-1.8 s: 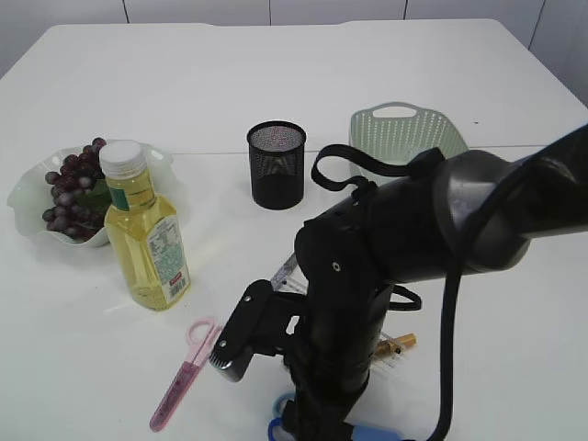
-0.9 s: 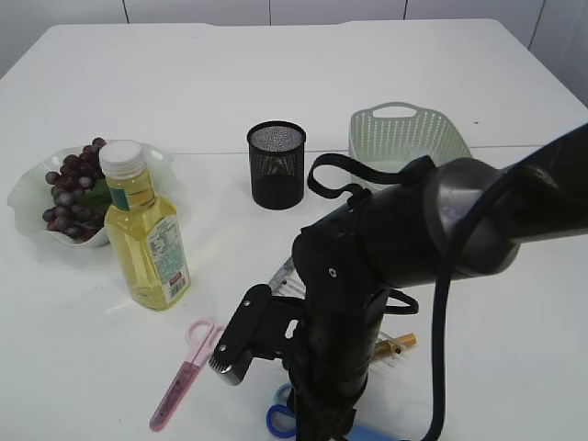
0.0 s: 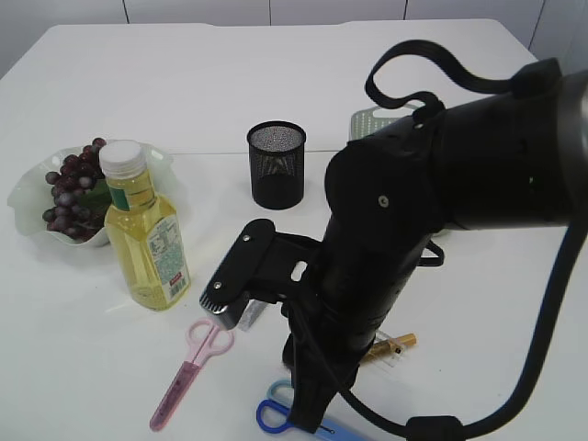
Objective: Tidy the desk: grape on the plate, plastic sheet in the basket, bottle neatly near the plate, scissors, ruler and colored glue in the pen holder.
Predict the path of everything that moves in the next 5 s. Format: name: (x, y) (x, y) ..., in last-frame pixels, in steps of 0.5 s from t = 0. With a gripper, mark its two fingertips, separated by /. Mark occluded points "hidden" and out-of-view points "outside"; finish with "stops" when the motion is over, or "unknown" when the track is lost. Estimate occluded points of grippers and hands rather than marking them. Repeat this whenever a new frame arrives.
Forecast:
blue scissors: (313, 421) (313, 421) (313, 421) (313, 421) (315, 417) (316, 414) (317, 412) (317, 410) (302, 386) (284, 355) (292, 289)
robot's right gripper: (303, 392)/(310, 369) (302, 421)/(314, 381) outside/(315, 405) outside/(310, 407) (297, 439)/(309, 406) (301, 431)/(308, 411) (301, 431)/(308, 412) (302, 428)/(309, 408) (287, 390)/(295, 371) (269, 362)/(277, 344) (273, 298)/(283, 284)

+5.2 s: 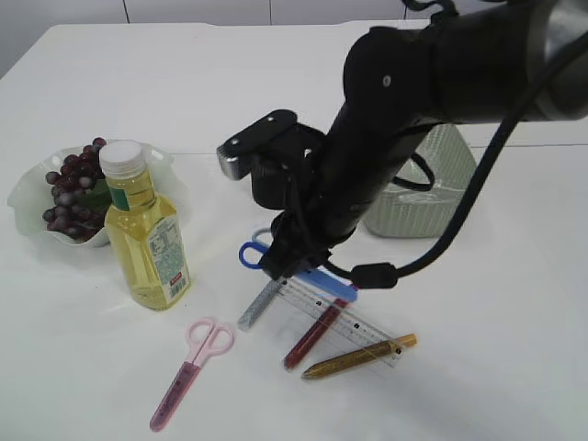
blue scissors: (295, 266) (305, 162) (297, 107) (275, 88) (269, 107) (272, 143) (274, 158) stops
robot's right gripper: (283, 266)/(294, 255) (305, 145)/(316, 140) (286, 102)/(297, 98) (269, 82)/(279, 78) (260, 104)/(269, 100) (259, 117)/(270, 111) (262, 96)/(279, 89) (290, 71)/(311, 68) (308, 155)/(333, 148) (354, 245)/(380, 233) (485, 354)/(512, 332)

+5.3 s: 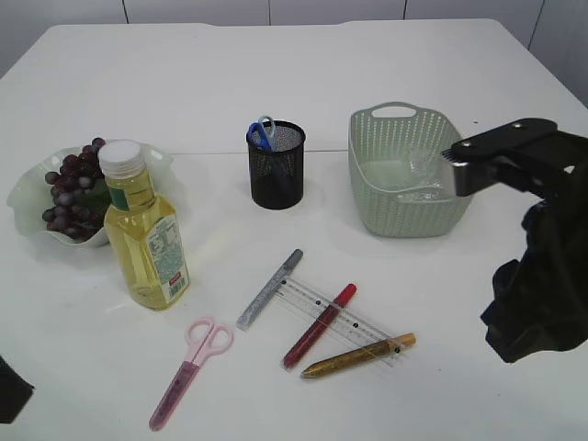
pink scissors: (190, 369) (190, 369) (190, 369) (190, 369) (190, 369) (189, 369) (188, 369) (192, 368) (195, 351) (239, 233) (272, 132)
robot's left gripper: outside/(17, 398) (100, 384)/(137, 403) (169, 349)/(214, 367) (178, 363)/(222, 376) (178, 359)/(221, 373) (182, 367)/(206, 375) (187, 370)/(200, 374) (190, 370)/(204, 374) (194, 348)/(209, 351) (229, 230)/(243, 232) (286, 100)/(299, 102)
robot's right gripper: (501, 352)/(529, 329) (497, 347)/(526, 325) (493, 342)/(522, 320) (491, 340)/(520, 319) (491, 340)/(520, 319) (491, 340)/(520, 319) (491, 337)/(520, 316) (493, 335)/(521, 313) stops

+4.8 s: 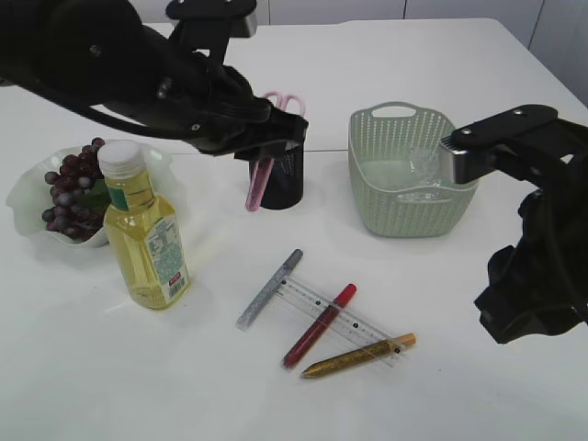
pink scissors: (271, 147) (276, 100) (280, 53) (284, 59) (287, 80) (283, 100) (280, 142) (277, 164) stops
robot's left gripper: (267, 145)/(281, 147) (272, 67)/(284, 69) (273, 38)/(285, 39) (290, 61)/(300, 62) (285, 79)/(294, 80) (283, 90)/(293, 91) (278, 90)/(298, 92) (275, 87)/(300, 89) (266, 71)/(293, 73) (168, 113)/(198, 118) (24, 165)/(58, 171)
robot's right gripper: (494, 332)/(522, 311) (501, 340)/(530, 317) (495, 333)/(523, 311) (494, 332)/(523, 311) (492, 324)/(521, 303) (493, 323)/(522, 302) (499, 320)/(527, 297) (500, 319)/(528, 297) (504, 315)/(532, 292) (498, 308)/(525, 286) (472, 245)/(500, 224)

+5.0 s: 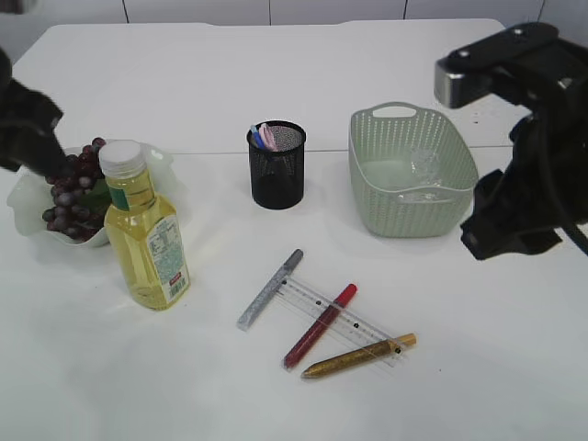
robot's left gripper: (24, 165)/(58, 171) outside outside outside stops
robot's right gripper: (472, 245)/(500, 224) (395, 232)/(419, 214) (302, 257)/(324, 236) (278, 264)/(306, 237) (285, 297)/(310, 266) (285, 302)/(314, 267) (287, 311)/(315, 277) (288, 315)/(315, 281) (287, 319)/(314, 284) (293, 312)/(309, 292) (294, 311)/(308, 294)

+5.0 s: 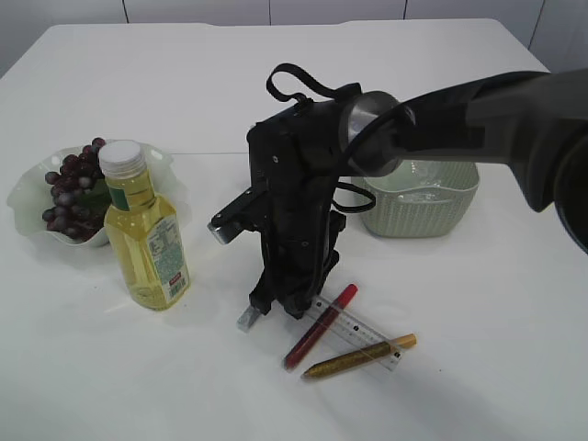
clear plastic ruler: (342, 324) (348, 298) (352, 230) (356, 153) (327, 95) (290, 76) (282, 89) (284, 110) (274, 149) stops
robot's right gripper: (294, 311)/(308, 294) (292, 282)/(307, 265) (291, 232)/(307, 216) (320, 114)/(339, 110) (292, 54)/(308, 49) (270, 36)/(285, 33) (264, 31)/(278, 27) (271, 71)/(285, 66) (271, 65)/(292, 60) (323, 77)/(350, 77) (396, 110)/(430, 108)

